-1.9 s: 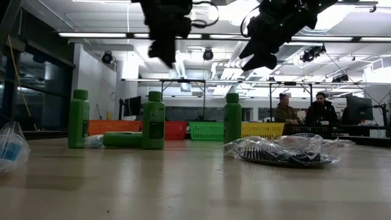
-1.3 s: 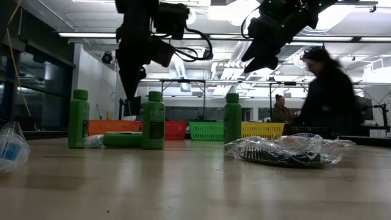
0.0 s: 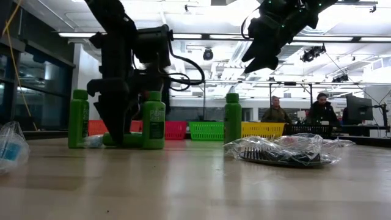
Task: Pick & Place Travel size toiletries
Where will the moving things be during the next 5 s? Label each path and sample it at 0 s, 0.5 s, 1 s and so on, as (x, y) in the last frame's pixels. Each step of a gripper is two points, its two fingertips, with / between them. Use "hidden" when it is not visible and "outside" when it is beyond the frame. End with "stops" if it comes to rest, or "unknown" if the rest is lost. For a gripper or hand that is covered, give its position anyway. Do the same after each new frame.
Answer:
green shampoo bottle: (128, 139) (131, 138) (165, 92) (193, 62) (199, 62) (199, 63) (199, 65) (199, 65) (200, 66) (218, 80) (221, 91)
robot's left gripper: (125, 147)/(120, 146) (126, 146)/(123, 146) (167, 95)/(170, 92) (190, 73)/(194, 72) (196, 66)/(198, 68) (195, 68)/(197, 71) (195, 70)/(197, 72) (195, 70)/(197, 72) (194, 69)/(197, 73) (180, 67)/(185, 74) (166, 60)/(173, 67)
robot's right gripper: (242, 61)/(244, 72) (242, 61)/(244, 72) (241, 57)/(242, 68) (218, 43)/(224, 59) (213, 46)/(221, 57) (201, 46)/(212, 61) (196, 60)/(205, 70) (198, 61)/(202, 66) (198, 61)/(201, 65) (217, 76)/(220, 79) (217, 76)/(221, 78)

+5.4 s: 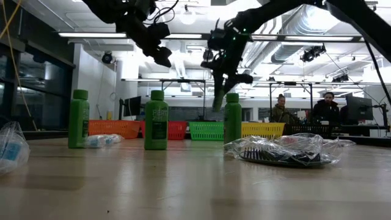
green shampoo bottle: (219, 98) (225, 112) hidden hidden hidden hidden hidden hidden hidden hidden hidden
robot's left gripper: (163, 60)/(170, 66) (162, 62)/(170, 67) (162, 64)/(170, 69) (162, 64)/(170, 69) (162, 64)/(169, 69) (159, 62)/(167, 67) (147, 59)/(156, 58) (141, 47)/(150, 44) (124, 37)/(128, 32) (104, 35)/(106, 25) (100, 38)/(101, 28)
robot's right gripper: (217, 96)/(222, 97) (223, 109)/(228, 110) (223, 116)/(229, 117) (226, 118)/(235, 118) (223, 114)/(234, 115) (225, 101)/(236, 103) (224, 76)/(234, 79) (211, 56)/(222, 62) (228, 79)/(246, 83) (221, 87)/(249, 93) (227, 117)/(250, 117)

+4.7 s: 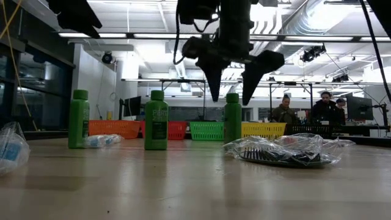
green shampoo bottle: (232, 125) (232, 125) (234, 124) (232, 114) (230, 104) (228, 100) (227, 113) (227, 120) (226, 124) stops
robot's right gripper: (221, 101)/(247, 104) (227, 119)/(247, 119) (233, 117)/(241, 118) (227, 73)/(233, 75) (228, 79)/(231, 81) (225, 99)/(228, 100) (227, 113)/(229, 113) (228, 121)/(229, 120) (230, 122)/(230, 120) (231, 114)/(233, 113) (227, 110)/(231, 109)

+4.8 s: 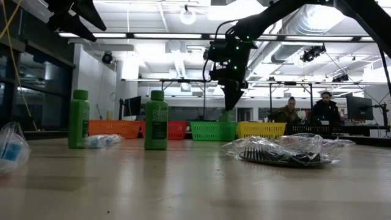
robot's left gripper: (97, 40)/(106, 31) (97, 40)/(106, 31) (97, 41)/(106, 31) (99, 47)/(107, 35) (125, 75)/(129, 62) (142, 83)/(146, 68) (150, 87)/(154, 73) (132, 98)/(130, 86) (108, 111)/(97, 105) (131, 120)/(125, 120) (132, 116)/(128, 114)
robot's right gripper: (228, 110)/(231, 109) (228, 107)/(233, 107) (228, 80)/(235, 83) (232, 65)/(241, 70) (240, 49)/(252, 54) (262, 42)/(274, 48) (275, 51)/(281, 64) (289, 61)/(292, 76) (291, 53)/(292, 70) (292, 50)/(293, 66) (295, 50)/(295, 67)

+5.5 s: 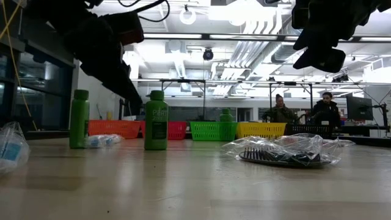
robot's left gripper: (143, 103)/(140, 98) (119, 66)/(116, 55) (60, 69)/(58, 64) (53, 98)/(50, 96) (69, 100)/(69, 100) (66, 124)/(60, 126) (69, 126)/(65, 127) (71, 132)/(66, 133) (75, 138)/(70, 141) (85, 136)/(79, 139) (93, 132)/(90, 134)
robot's right gripper: (295, 51)/(295, 68) (299, 52)/(298, 69) (299, 54)/(298, 69) (305, 50)/(302, 68) (305, 50)/(302, 68) (307, 49)/(304, 67) stops

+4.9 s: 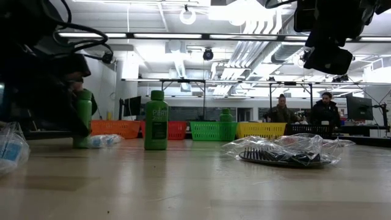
green shampoo bottle: (82, 119) (84, 120) (85, 117) (86, 115) (104, 87) (127, 52) (150, 17) stops
robot's left gripper: (92, 132)/(89, 135) (92, 133)/(90, 136) (94, 141)/(94, 145) (95, 141)/(95, 143) (127, 88)/(127, 84) (160, 37)/(162, 30) (165, 29)/(166, 18) (165, 29)/(165, 19) (164, 28)/(164, 17) stops
robot's right gripper: (308, 48)/(307, 67) (305, 50)/(304, 68) (301, 51)/(301, 69) (301, 51)/(301, 69) (272, 21)/(270, 42) outside/(213, 12) outside/(166, 5) outside outside/(143, 7) outside/(141, 5) outside/(142, 2)

